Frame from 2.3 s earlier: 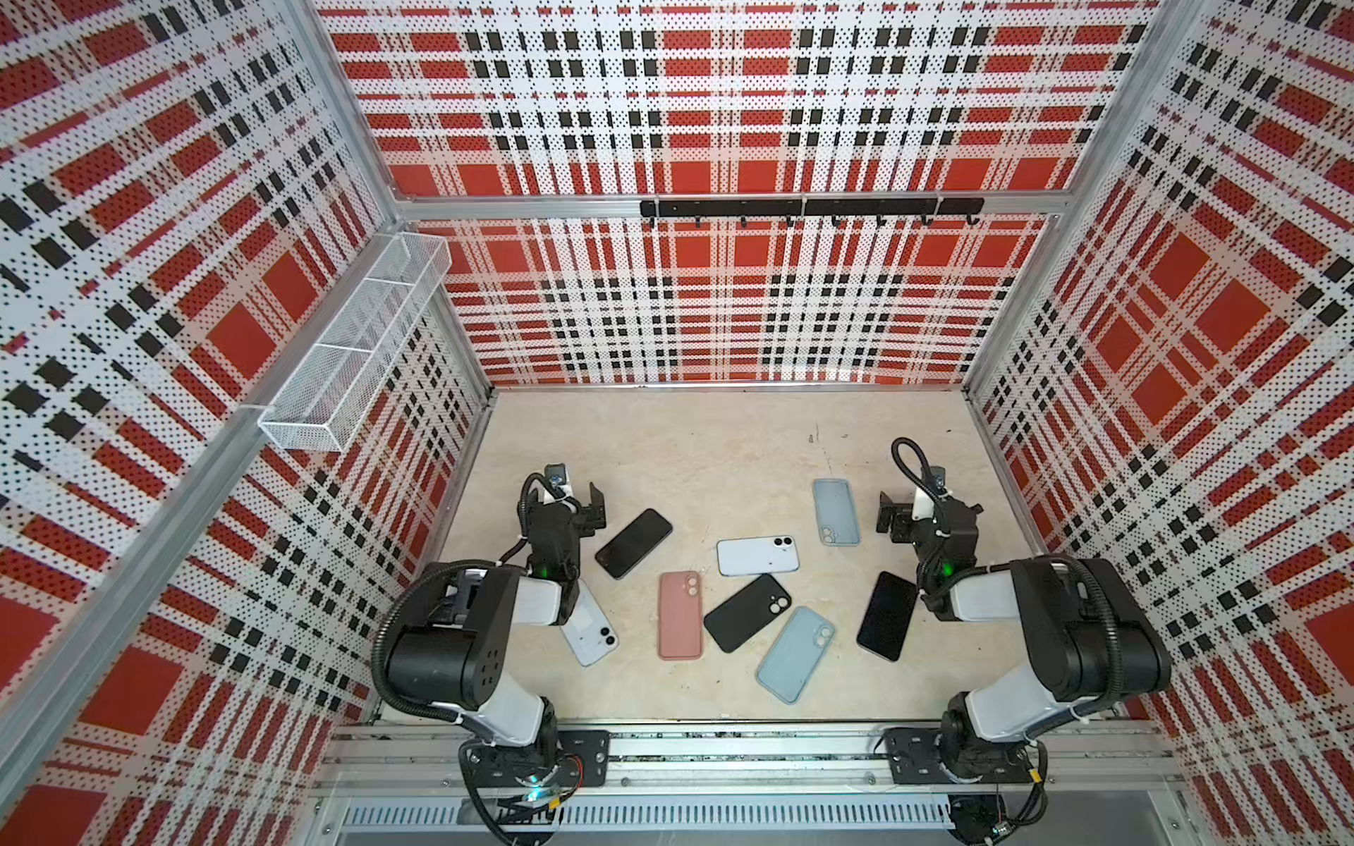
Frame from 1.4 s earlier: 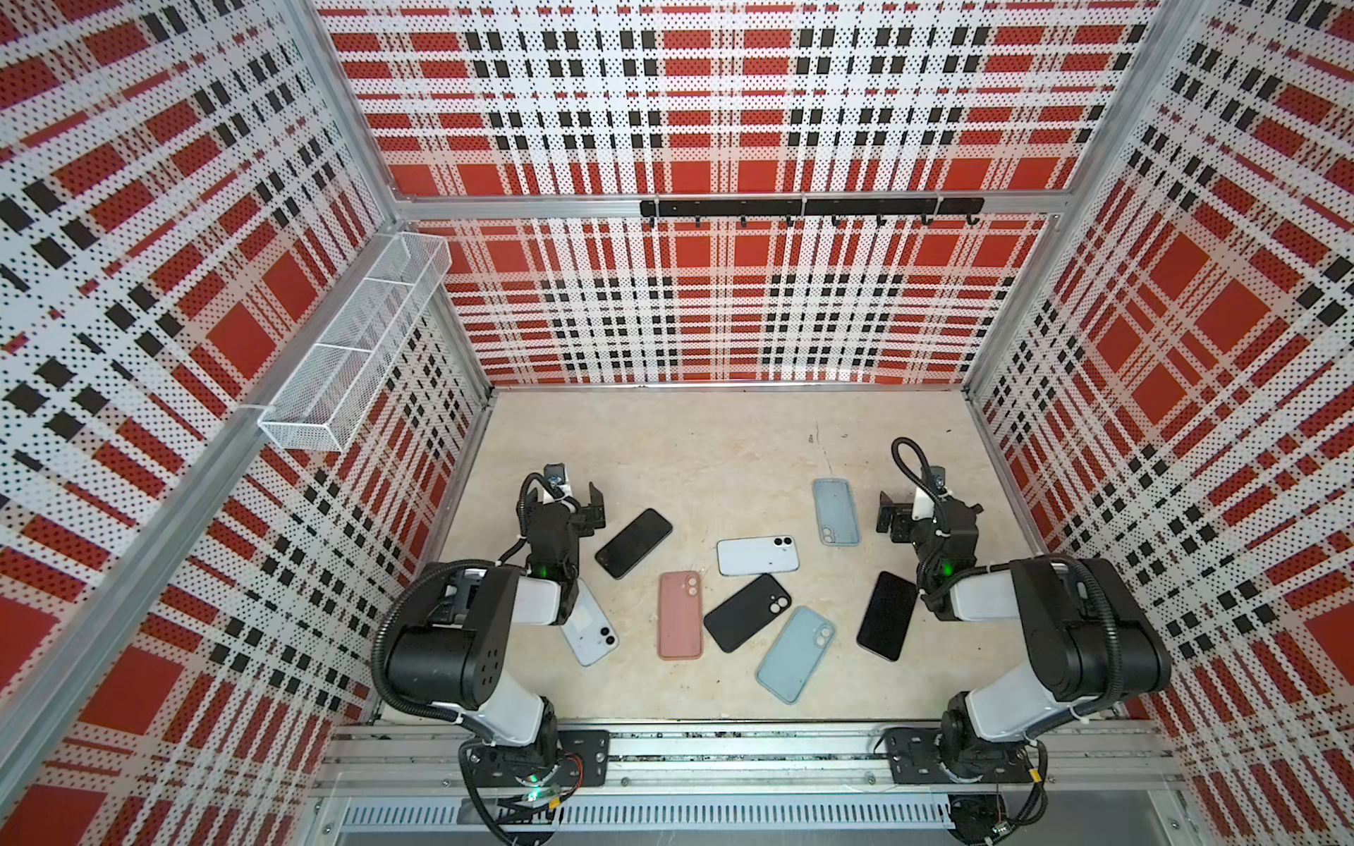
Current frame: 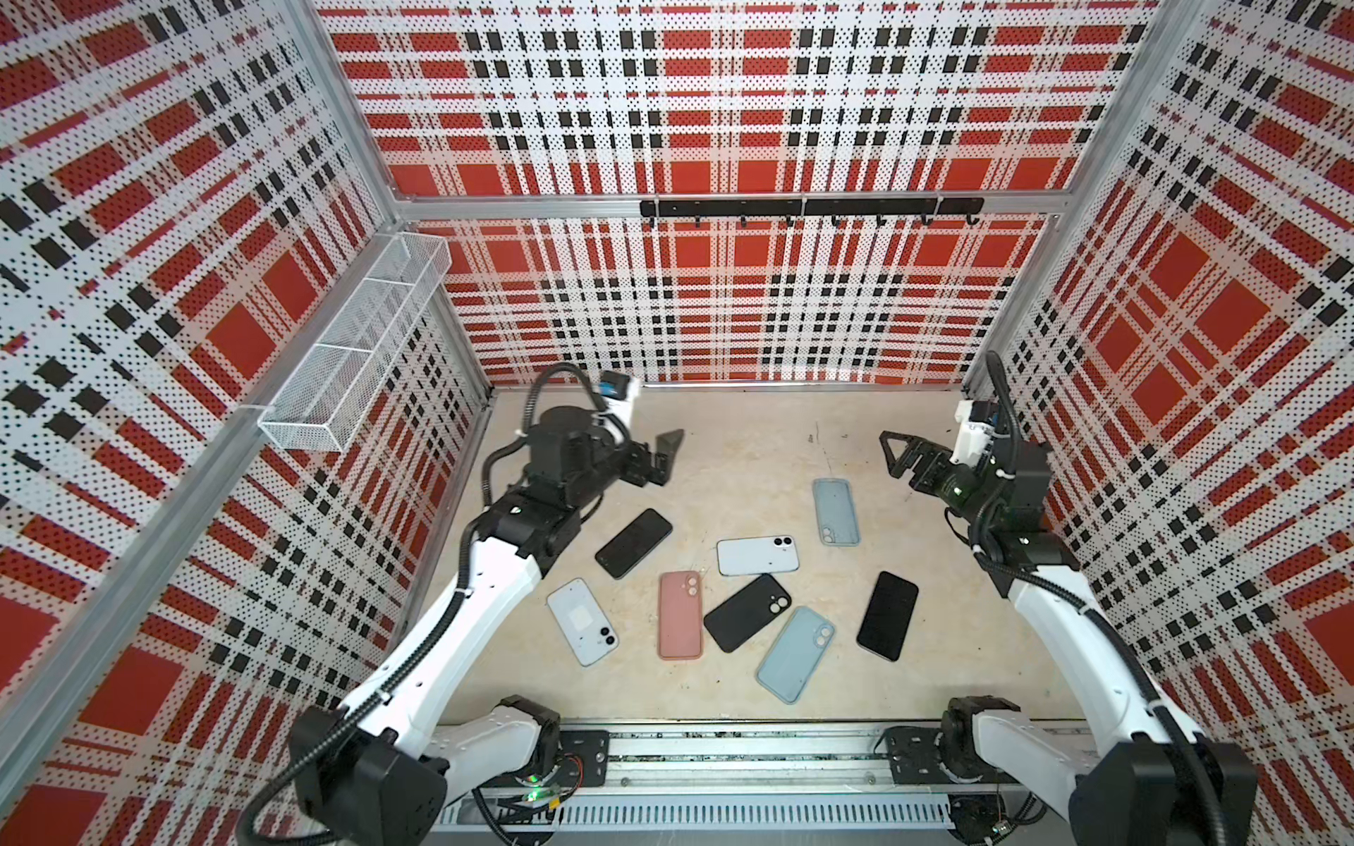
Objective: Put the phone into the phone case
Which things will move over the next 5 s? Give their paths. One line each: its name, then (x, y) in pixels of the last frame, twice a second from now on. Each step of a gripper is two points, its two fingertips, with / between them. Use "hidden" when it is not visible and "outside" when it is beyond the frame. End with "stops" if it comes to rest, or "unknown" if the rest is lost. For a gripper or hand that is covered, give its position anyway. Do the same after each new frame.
robot's left gripper: (624, 415)/(677, 433) (722, 508)/(747, 551) (727, 541)/(747, 582) (735, 536)/(753, 575) (742, 536)/(757, 566) (741, 534)/(757, 563) stops
robot's right gripper: (884, 436)/(921, 449) (849, 490)/(881, 509) (843, 498)/(873, 517) (841, 499)/(871, 518) (841, 499)/(871, 518) (841, 498)/(870, 518) (814, 512)/(842, 532) (792, 517)/(816, 540) (783, 518)/(805, 543) (771, 519)/(782, 539) (776, 524)/(780, 532)

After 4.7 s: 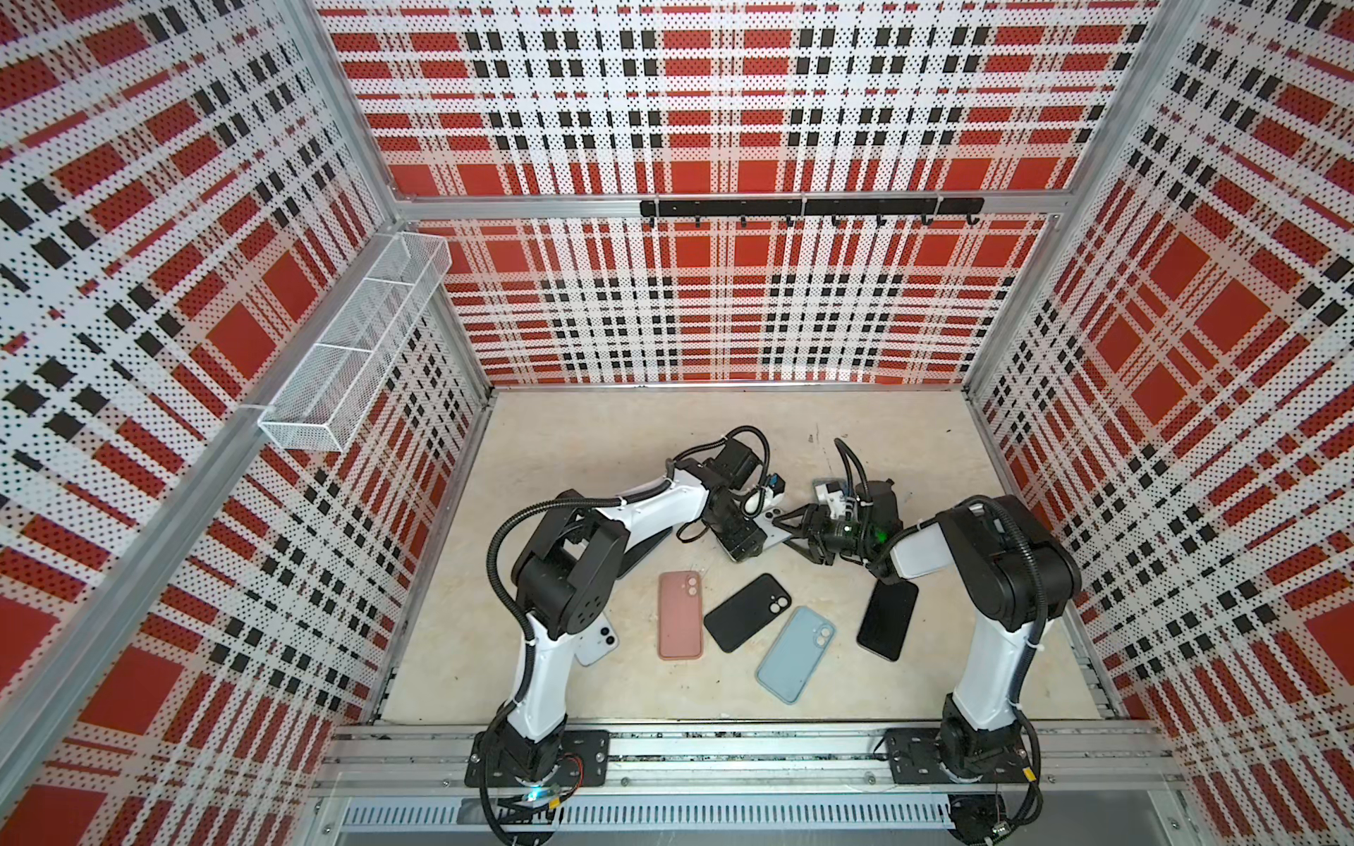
white phone with black screen: (757, 537) (757, 533) (762, 522) (778, 462) (782, 434) (778, 433) (774, 449) (771, 474) (768, 499) (789, 504) (798, 502)
robot's left gripper: (739, 527)/(759, 552) (740, 527)/(760, 551) (740, 509)/(761, 532) (686, 451)/(720, 465) (725, 463)/(742, 469) (754, 460)/(763, 464) (762, 456)/(763, 457) (743, 448)/(745, 450) (745, 502)/(746, 506) (768, 506)/(768, 509) (772, 505)/(772, 508)
robot's right gripper: (774, 522)/(781, 538) (777, 523)/(779, 526) (783, 513)/(784, 514) (807, 446)/(807, 446) (807, 422)/(807, 422) (802, 424)/(801, 424) (804, 422)/(803, 422) (847, 404)/(849, 406) (853, 432)/(867, 451) (835, 474)/(836, 500) (823, 477)/(821, 488)

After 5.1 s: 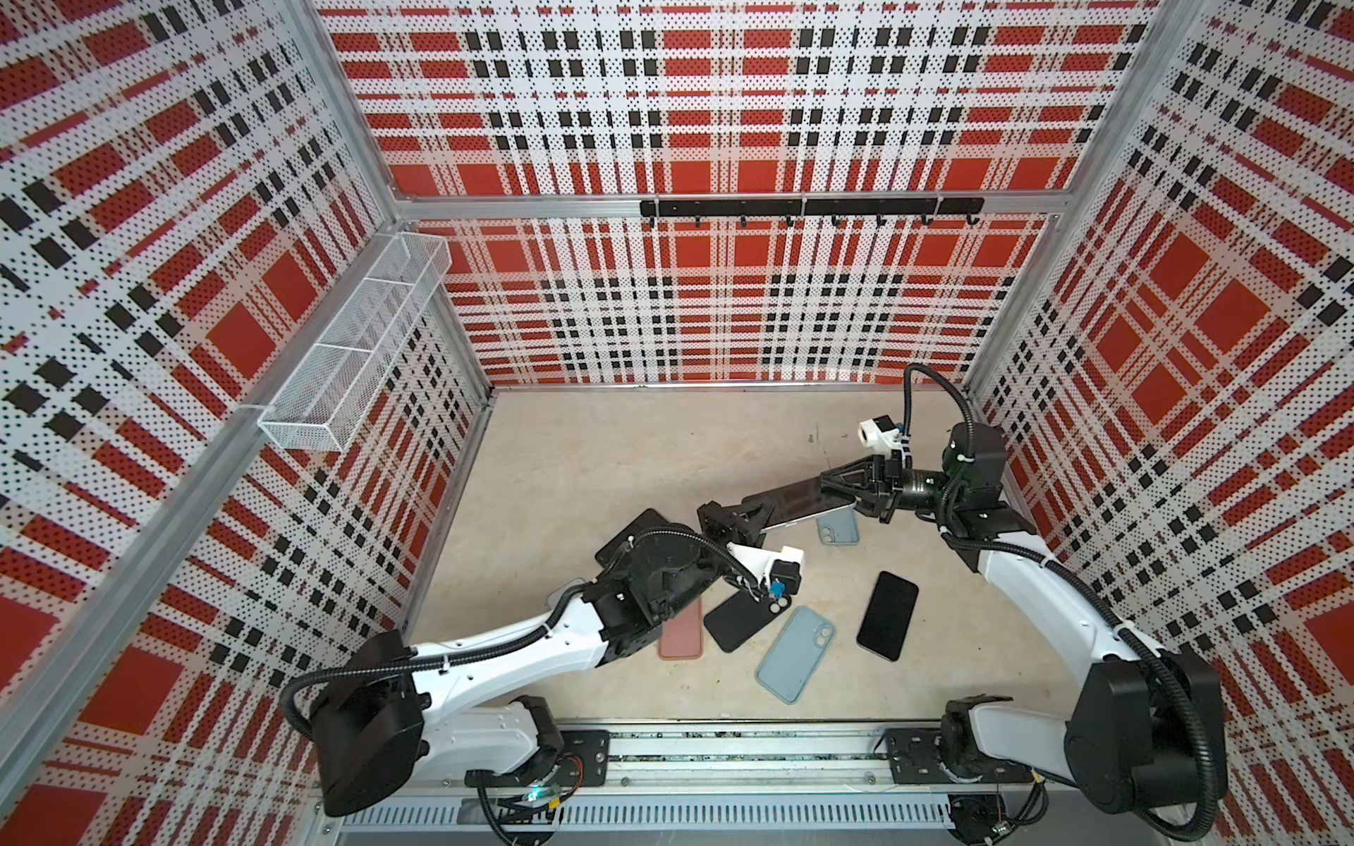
white phone with black screen: (798, 501) (799, 501) (811, 473) (825, 449) (833, 470) (829, 472) (829, 473) (833, 474) (843, 481) (829, 501) (817, 510)
pink phone case: (679, 613) (679, 613) (679, 613) (679, 613) (679, 613) (682, 605) (697, 565) (717, 528) (748, 512) (741, 520) (732, 520)
robot's left gripper: (772, 504)/(773, 507) (770, 497)/(772, 510) (760, 473)/(772, 520) (686, 441)/(736, 483) (641, 599)/(686, 602) (633, 631)/(661, 629) (662, 610)/(662, 610) (705, 495)/(705, 495) (740, 504)/(740, 504) (737, 502)/(737, 502) (705, 470)/(720, 491)
robot's right gripper: (821, 479)/(820, 486) (819, 482)/(818, 485) (832, 442)/(831, 443) (851, 430)/(852, 431) (851, 453)/(851, 453) (846, 455)/(847, 455) (843, 453)/(843, 454) (851, 455)/(852, 456) (867, 462)/(868, 463) (845, 482)/(846, 483) (833, 490)/(834, 491)

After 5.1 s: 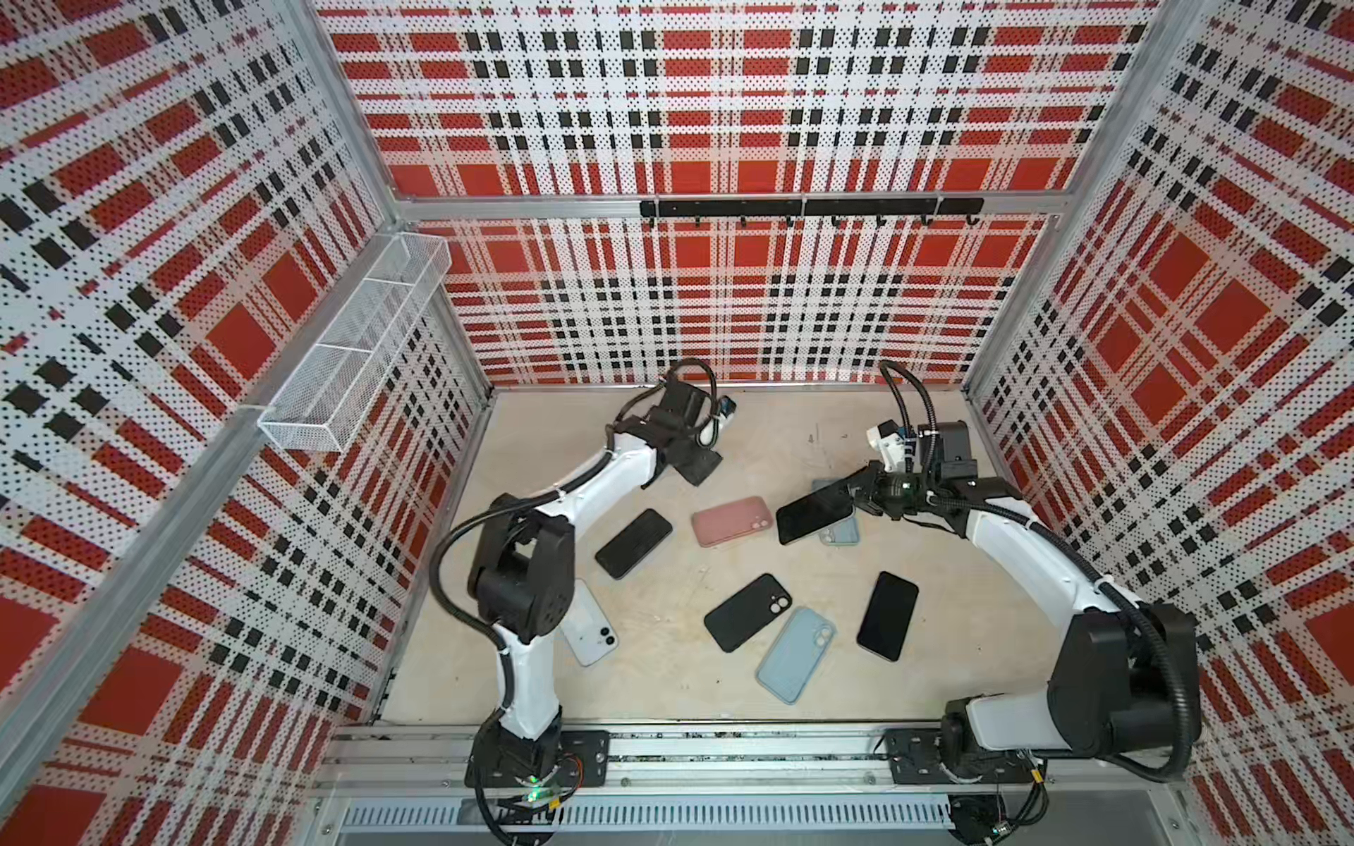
white phone with black screen: (815, 512) (810, 497) (808, 493) (803, 496) (787, 509) (769, 508) (758, 511) (751, 511) (746, 513) stops
robot's left gripper: (691, 444)/(713, 466) (669, 507)/(695, 501) (689, 535)/(701, 531) (698, 527)/(698, 527) (697, 525)/(703, 525) (678, 513)/(703, 506) (695, 524)/(721, 512) stops
robot's right gripper: (832, 489)/(832, 489) (825, 476)/(826, 477) (822, 471)/(823, 472) (820, 471)/(821, 472) (800, 488)/(801, 489) (781, 490)/(782, 491) (770, 494)/(771, 495) (764, 493)/(765, 494) (764, 499)/(765, 499) stops

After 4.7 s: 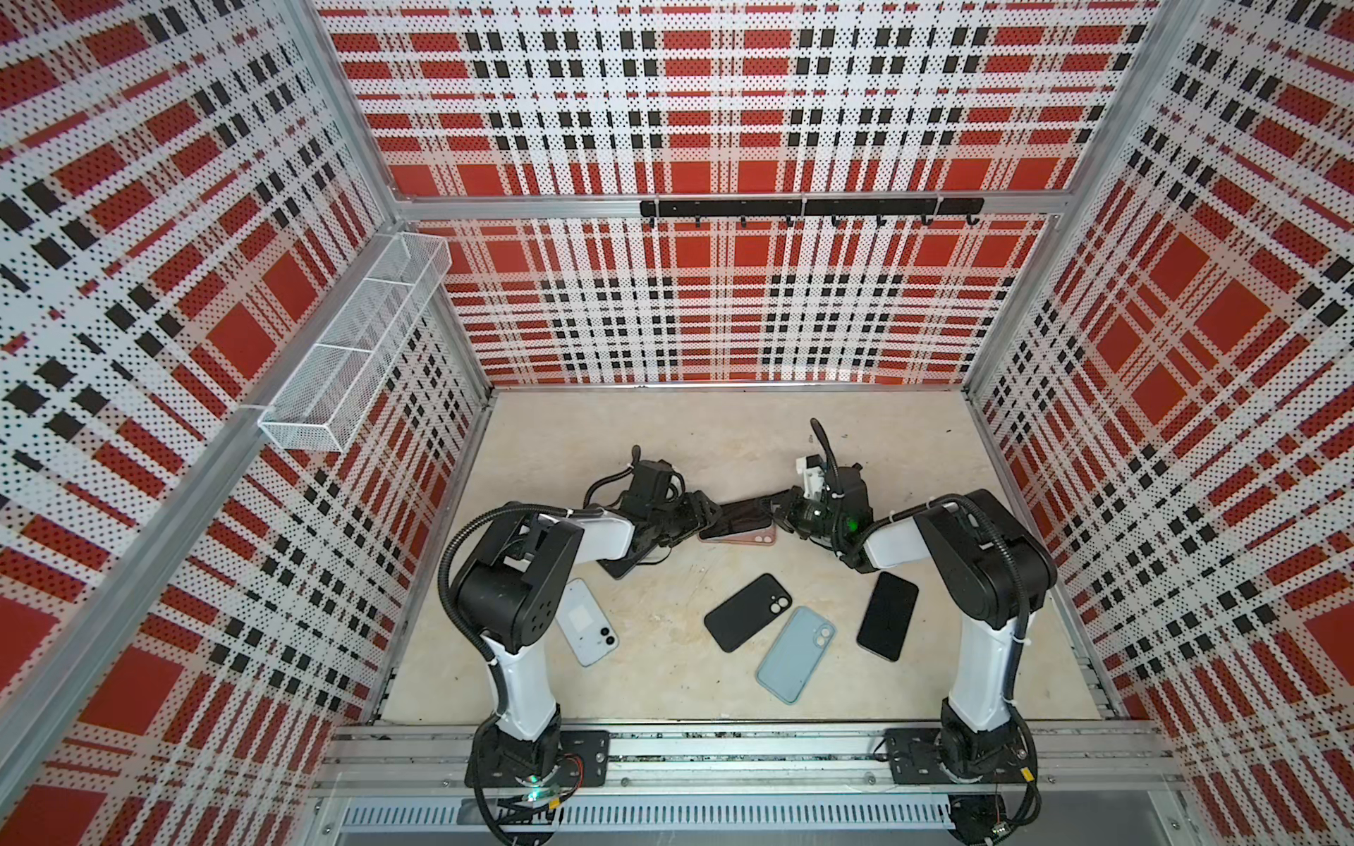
robot's right gripper: (757, 503)/(757, 504) (757, 503)/(757, 504) (755, 512)/(766, 518) (759, 509)/(779, 517) (767, 506)/(798, 512) (780, 491)/(815, 494) (782, 517)/(803, 520) (783, 525)/(791, 527) (785, 520)/(785, 520) (782, 517)/(796, 521) (770, 519)/(787, 527)

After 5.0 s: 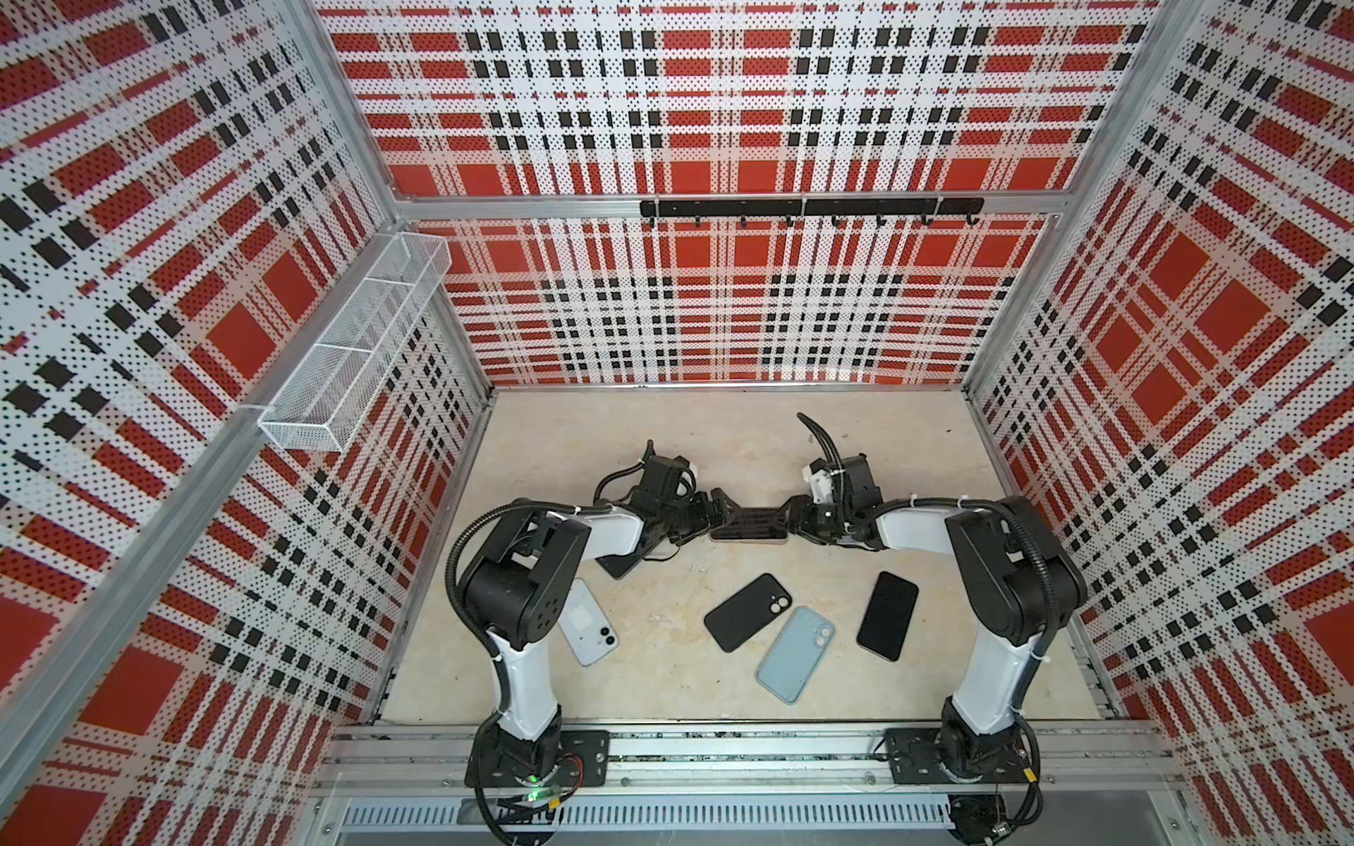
white phone with black screen: (749, 522) (745, 518) (744, 515) (743, 512) (747, 499) (747, 491) (747, 478) (749, 476) (770, 495) stops
pink phone case: (749, 525) (745, 520) (744, 517) (743, 514) (747, 501) (747, 493) (747, 480) (749, 478) (770, 497) stops
robot's left gripper: (709, 525)/(740, 511) (707, 524)/(738, 510) (706, 524)/(738, 509) (706, 524)/(738, 509) (693, 505)/(724, 489) (706, 482)/(726, 474) (728, 481)/(736, 477) (739, 479)/(740, 478) (759, 493)/(760, 493) stops
robot's right gripper: (770, 519)/(787, 527) (764, 518)/(776, 526) (764, 517)/(768, 521) (764, 516)/(766, 518) (773, 500)/(774, 502) (775, 491)/(776, 492) (776, 478)/(776, 480) (778, 476)/(778, 477) (781, 460)/(780, 464) (785, 452)/(784, 456) (798, 449)/(798, 453)

